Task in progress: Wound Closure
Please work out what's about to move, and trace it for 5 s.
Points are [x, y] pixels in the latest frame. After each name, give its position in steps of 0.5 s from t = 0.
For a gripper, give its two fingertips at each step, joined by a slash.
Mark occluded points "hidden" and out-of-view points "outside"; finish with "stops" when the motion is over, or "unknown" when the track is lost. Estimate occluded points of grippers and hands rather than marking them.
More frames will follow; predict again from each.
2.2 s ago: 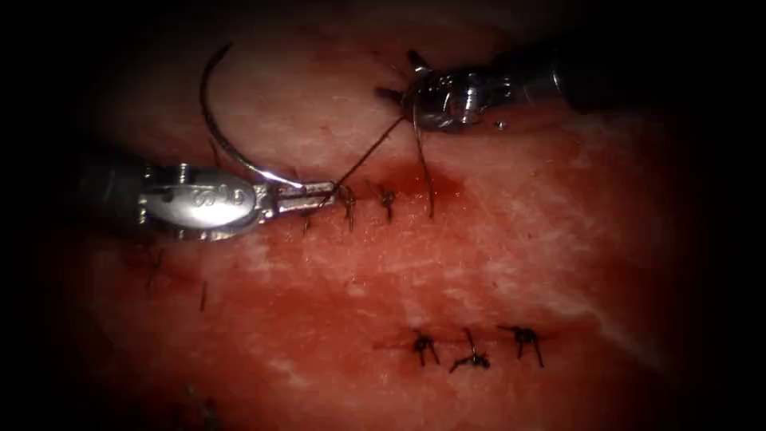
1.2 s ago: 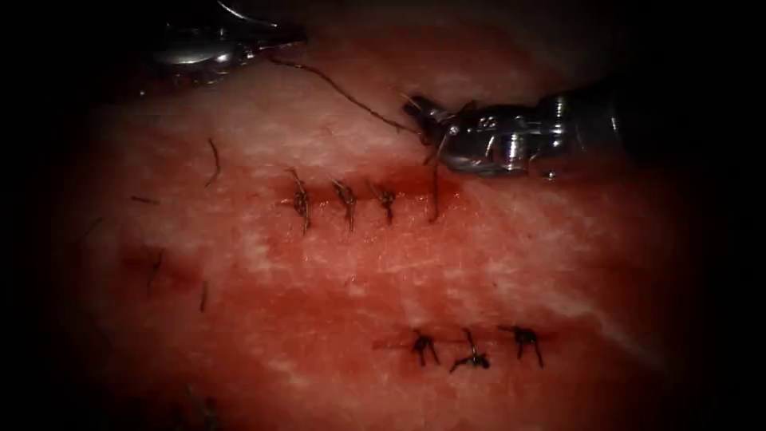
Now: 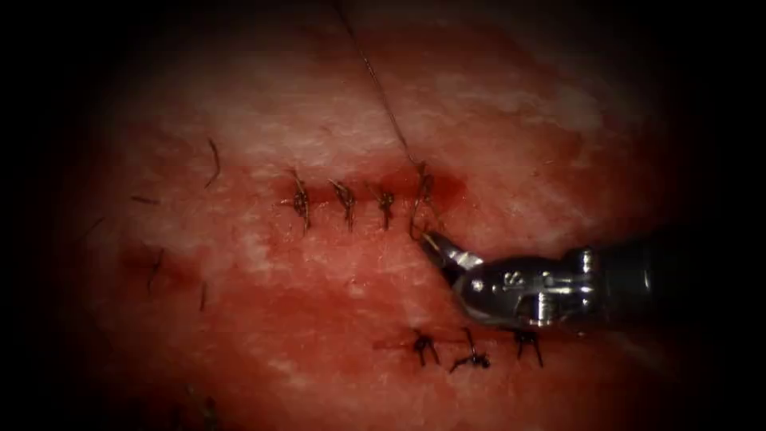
dark suture thread: [393, 132] [402, 138] [401, 157] [407, 167] [416, 168] [415, 175] [416, 176] [403, 168] [375, 166] [349, 186] [353, 222]
left gripper: outside outside outside outside outside outside outside outside outside [293, 0]/[294, 4] [294, 93]/[298, 107]
right gripper: [421, 239]/[427, 233] [420, 257]/[429, 249] [417, 304]/[425, 297] [426, 327]/[434, 320] [434, 328]/[442, 320] [431, 346]/[438, 339] [427, 359]/[450, 343] [447, 382]/[485, 339] [454, 365]/[478, 305] [373, 274]/[394, 227] [322, 191]/[326, 182]

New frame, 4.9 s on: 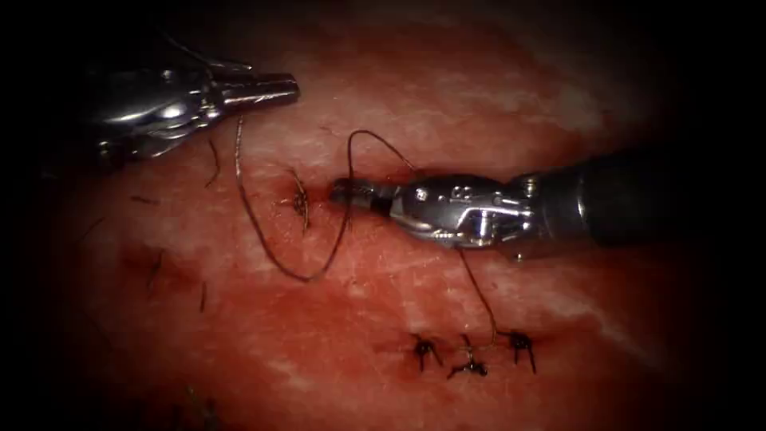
curved suture needle: [197, 53] [195, 121] [203, 114] [274, 108] [306, 95] [316, 103] [327, 118] [333, 127] stops
dark suture thread: [351, 218] [363, 239] [387, 233] [407, 227] [416, 221] [424, 220] [434, 221] [441, 224] stops
left gripper: [294, 80]/[298, 95] [293, 146]/[297, 158] [318, 156]/[322, 169] [377, 153]/[379, 163] [405, 139]/[408, 149] [416, 146]/[419, 157] [424, 164]/[426, 175] [426, 177]/[428, 187] stops
right gripper: [330, 194]/[334, 184] [291, 178]/[296, 170] [317, 189]/[322, 178] [350, 211]/[352, 202] [363, 251]/[360, 242] [403, 289]/[393, 270] [453, 293]/[445, 277] [482, 291]/[479, 283] [478, 310]/[474, 305] [472, 311]/[467, 306] [469, 302]/[463, 296]

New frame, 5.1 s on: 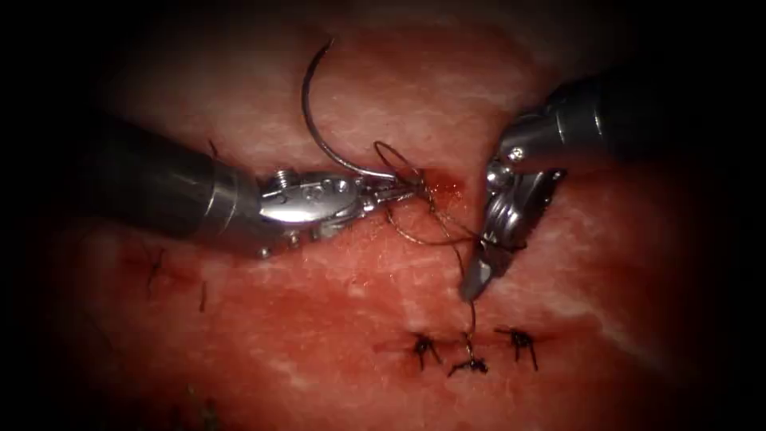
curved suture needle: [328, 129] [324, 132] [311, 136] [300, 227] [288, 318] [288, 358] [287, 397] [286, 429] hidden hidden hidden
dark suture thread: [440, 224] [433, 230] [429, 233] [427, 227] [426, 221] [426, 234] [425, 247] [426, 257] stops
left gripper: [423, 181]/[424, 190] [419, 183]/[420, 193] [406, 189]/[407, 199] [399, 277]/[400, 289] [391, 365]/[393, 378] outside outside outside outside outside outside
right gripper: [468, 300]/[462, 295] [450, 332]/[488, 318] [451, 326]/[458, 322] [448, 244]/[451, 239] [445, 163]/[444, 157] [443, 141]/[440, 135] [440, 118]/[436, 113] [438, 99]/[433, 94] [432, 93]/[427, 87] [425, 89]/[421, 83] [429, 84]/[424, 78]

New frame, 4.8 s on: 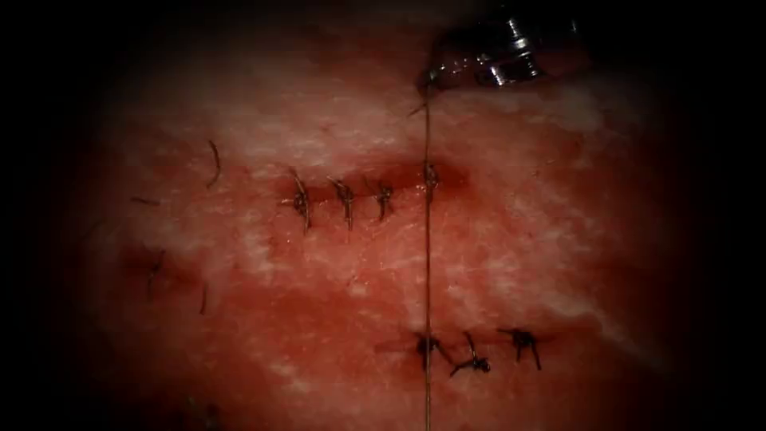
curved suture needle: hidden hidden hidden [282, 397] [278, 247] [274, 97] [288, 48] [323, 60] [330, 75] [317, 103] [320, 110]
dark suture thread: [427, 257] [429, 251] [429, 249] [434, 233] [435, 203] [437, 172] [436, 169] [428, 181] [426, 182] [445, 160] [446, 160]
left gripper: outside outside outside outside outside [382, 115]/[381, 129] [378, 88]/[380, 102] [399, 104]/[401, 117] [402, 120]/[404, 130] [388, 148]/[390, 159] [390, 158]/[390, 168]
right gripper: [426, 89]/[421, 83] [431, 79]/[426, 73] [442, 78]/[435, 64] [471, 80]/[457, 34] [427, 133]/[422, 81] [383, 187]/[388, 129] [372, 213]/[375, 165] [357, 210]/[361, 167] [316, 169]/[329, 133] [425, 93]/[445, 80] [437, 90]/[444, 84]

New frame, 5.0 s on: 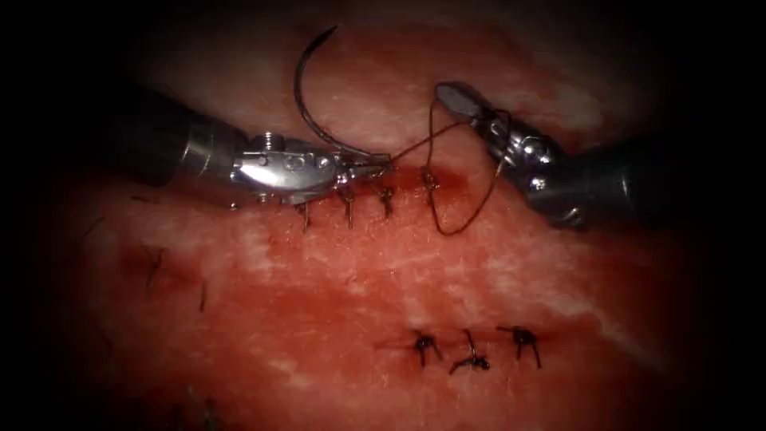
dark suture thread: [446, 160] [445, 146] [440, 144] [437, 142] [438, 142] [441, 143] [440, 142] [439, 142] [435, 139] [432, 138] [429, 137]
right gripper: [437, 90]/[444, 84] [452, 80]/[457, 77] [442, 71]/[448, 66] [427, 61]/[433, 56] [431, 73]/[448, 63] [446, 98]/[483, 80] [455, 106]/[491, 86] [466, 94]/[473, 88] [463, 97]/[470, 90] [459, 148]/[466, 142] [455, 200]/[462, 193]

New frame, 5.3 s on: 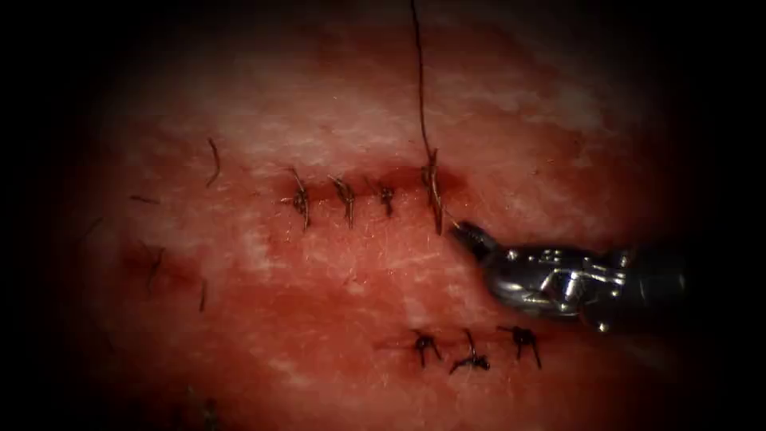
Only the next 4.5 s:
dark suture thread: [427, 136] [431, 150] [432, 163] [427, 169] [427, 171] [429, 169] [432, 175] stops
right gripper: [452, 231]/[460, 224] [451, 276]/[458, 268] [448, 317]/[456, 309] [439, 343]/[450, 335] [442, 347]/[458, 334] [461, 348]/[504, 308] [466, 215]/[510, 171] [402, 146]/[443, 109] [373, 144]/[413, 107] [362, 157]/[396, 118]

